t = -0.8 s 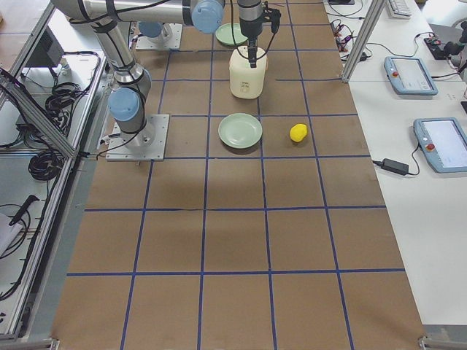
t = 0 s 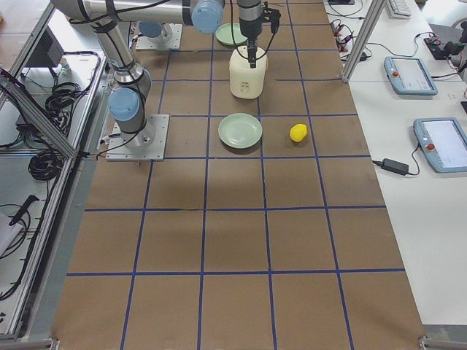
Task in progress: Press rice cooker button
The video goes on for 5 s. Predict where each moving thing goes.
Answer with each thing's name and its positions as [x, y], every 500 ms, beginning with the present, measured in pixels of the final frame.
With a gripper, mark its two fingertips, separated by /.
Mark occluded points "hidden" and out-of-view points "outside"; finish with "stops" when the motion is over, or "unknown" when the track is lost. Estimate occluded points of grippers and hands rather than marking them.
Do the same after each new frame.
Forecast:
robot gripper: [252, 67]/[255, 67] [252, 64]/[255, 64] [252, 61]/[255, 61] [251, 58]/[254, 58] [248, 56]/[251, 56] [247, 57]/[250, 57] [245, 57]/[248, 57] [245, 60]/[248, 60] [245, 62]/[248, 62] stops

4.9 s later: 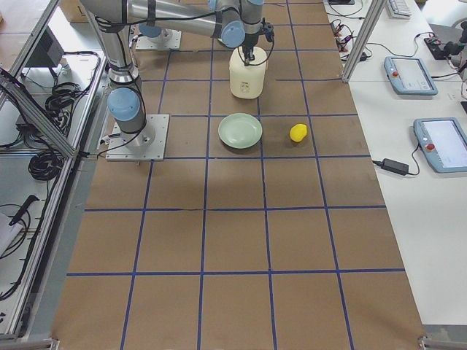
robot gripper: [245, 66]/[248, 66] [248, 62]/[251, 62] [251, 58]/[253, 58] [256, 59]/[258, 59] [261, 62]/[263, 62] [265, 64]/[268, 64] [267, 64]/[270, 64] [270, 63]/[272, 63] [267, 64]/[269, 64] [263, 66]/[265, 66] [260, 66]/[263, 66]

